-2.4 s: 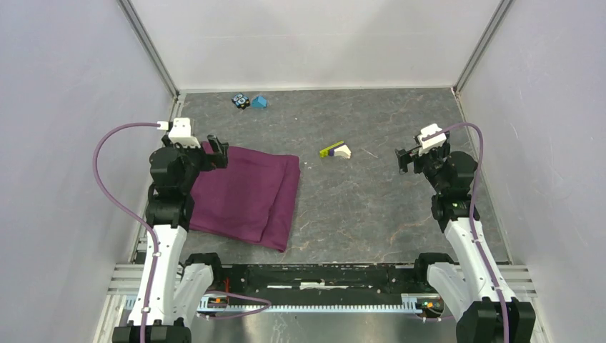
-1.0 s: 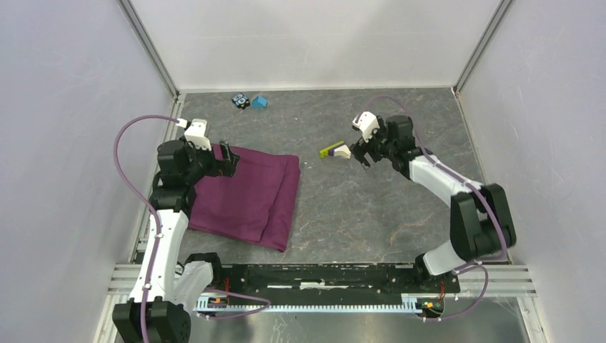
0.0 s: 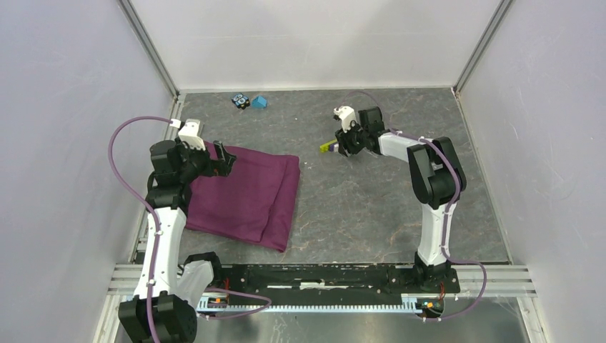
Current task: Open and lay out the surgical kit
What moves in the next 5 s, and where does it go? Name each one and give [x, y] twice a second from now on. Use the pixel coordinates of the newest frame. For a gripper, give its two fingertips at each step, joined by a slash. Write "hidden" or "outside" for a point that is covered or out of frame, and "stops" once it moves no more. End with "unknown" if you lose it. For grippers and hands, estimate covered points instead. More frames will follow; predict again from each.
yellow-green and white block piece: [334, 148] [336, 123] hidden hidden hidden [352, 111] [361, 105] [362, 106] hidden hidden hidden
robot's left gripper: [210, 153]/[234, 156] [208, 153]/[232, 155] [209, 153]/[233, 156] [208, 153]/[232, 155] [208, 153]/[232, 155] [209, 154]/[232, 156] [208, 154]/[232, 156] [208, 154]/[231, 156] [207, 153]/[231, 156] [207, 154]/[230, 156] [185, 148]/[212, 147]
robot's right gripper: [340, 150]/[346, 144] [350, 122]/[357, 118] [379, 117]/[387, 114] [366, 128]/[376, 123] [344, 120]/[351, 117] [347, 114]/[355, 111] [361, 107]/[370, 104] [360, 108]/[370, 105] [357, 108]/[367, 104] [351, 108]/[366, 104] [343, 127]/[363, 118]

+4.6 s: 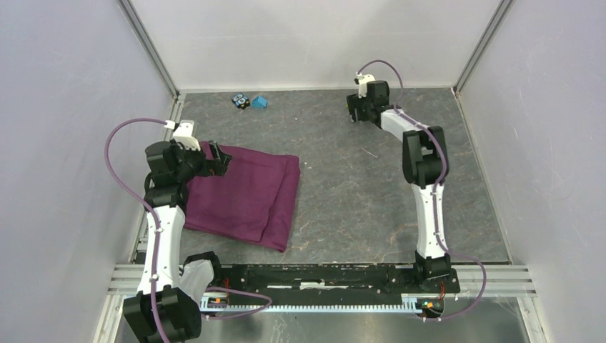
robot's left gripper: [205, 154]/[229, 155] [181, 152]/[209, 150] [181, 159]/[210, 157] [184, 165]/[212, 163] [186, 165]/[213, 164] [187, 164]/[215, 164] [188, 168]/[215, 167] stops
robot's right gripper: [350, 116]/[367, 111] [329, 139]/[346, 129] [292, 183]/[305, 173] [282, 200]/[292, 190] [279, 200]/[289, 192] [280, 196]/[288, 191] [301, 183]/[306, 181] [297, 177]/[310, 172] [282, 190]/[294, 185] [280, 191]/[290, 187] [290, 175]/[297, 173]

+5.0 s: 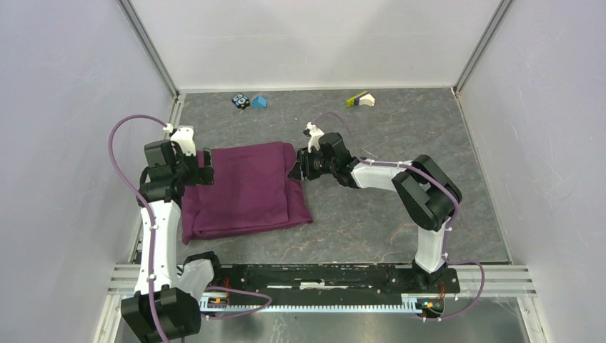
purple cloth wrap: [244, 190] [246, 191] [249, 191] [286, 180] [319, 164] [326, 160] [326, 150] [326, 141] [325, 136] stops
robot's left gripper: [184, 170]/[211, 171] [184, 173]/[211, 173] [185, 173]/[212, 173] [185, 171]/[212, 172] [212, 161]/[235, 161] [263, 154]/[280, 151] [276, 149]/[283, 146] [277, 134]/[285, 131] [277, 132]/[285, 129] stops
robot's right gripper: [291, 175]/[297, 172] [289, 172]/[303, 165] [289, 173]/[297, 169] [327, 155]/[332, 154] [370, 151]/[375, 152] [369, 150]/[375, 150] [366, 139]/[371, 139] [364, 129]/[370, 129] stops

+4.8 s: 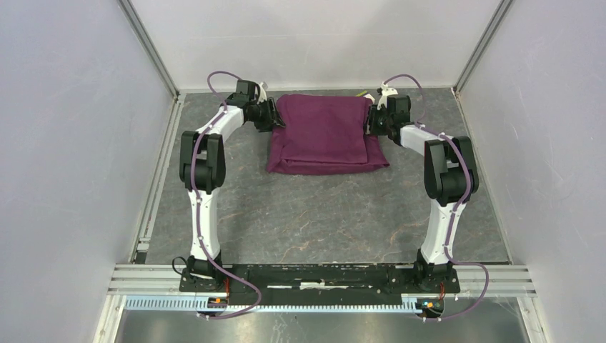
purple cloth wrap: [325, 135] [325, 134] [325, 134] [325, 134] [325, 134] [325, 134] [322, 134] [307, 137] [292, 139] [281, 141] [281, 141]
robot's left gripper: [278, 129]/[286, 126] [278, 128]/[288, 124] [265, 105]/[283, 101] [321, 120]/[335, 134] [356, 148]/[365, 163] [359, 153]/[363, 161] [361, 154]/[361, 154] [282, 101]/[282, 101] [152, 158]/[162, 154] [125, 166]/[152, 155] [144, 146]/[172, 137]
robot's right gripper: [363, 128]/[370, 127] [361, 125]/[370, 125] [363, 117]/[383, 113] [396, 136]/[419, 128] [405, 164]/[426, 158] [407, 167]/[426, 162] [408, 168]/[427, 164] [408, 167]/[428, 162] [408, 168]/[427, 163] [358, 157]/[373, 139] [288, 169]/[294, 146]

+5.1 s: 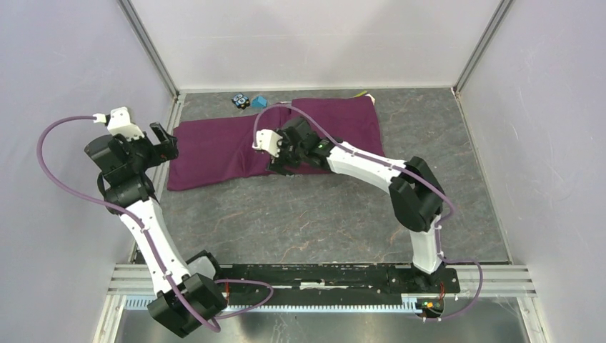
purple cloth wrap: [281, 141] [281, 141] [281, 141] [314, 138] [325, 141] [328, 144] [329, 144] [329, 144] [329, 144] [328, 147] [328, 153]
robot's left gripper: [146, 145]/[174, 138] [153, 151]/[180, 143] [157, 151]/[183, 145] [171, 148]/[196, 143] [178, 146]/[203, 144] [222, 115]/[242, 112] [265, 110]/[280, 103] [277, 107]/[279, 106] [277, 107]/[277, 107] [277, 113]/[277, 113] [271, 145]/[271, 145]
robot's right gripper: [280, 169]/[284, 148] [283, 165]/[285, 156] [296, 150]/[296, 150] [458, 123]/[461, 122] [463, 165]/[490, 161] [397, 115]/[417, 106] [364, 110]/[377, 110] [364, 110]/[369, 110] [369, 106]/[370, 106] [370, 112]/[370, 112] [371, 146]/[371, 146]

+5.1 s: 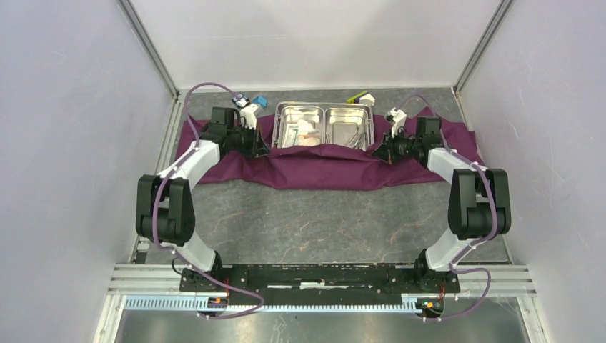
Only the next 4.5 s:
purple cloth wrap: [328, 154] [329, 157] [328, 165] [325, 173] stops
robot's left gripper: [269, 152]/[269, 152] [263, 173]/[263, 173] [265, 210]/[265, 210] [255, 228]/[255, 228] [249, 205]/[257, 231] [247, 176]/[264, 197] stops
robot's right gripper: [371, 154]/[371, 154] [377, 171]/[377, 171] [386, 199]/[386, 198] [393, 209]/[395, 202] [389, 183]/[400, 170] [389, 159]/[405, 152] [390, 159]/[406, 154] [393, 168]/[400, 165] [409, 166]/[409, 166] [426, 172]/[426, 172]

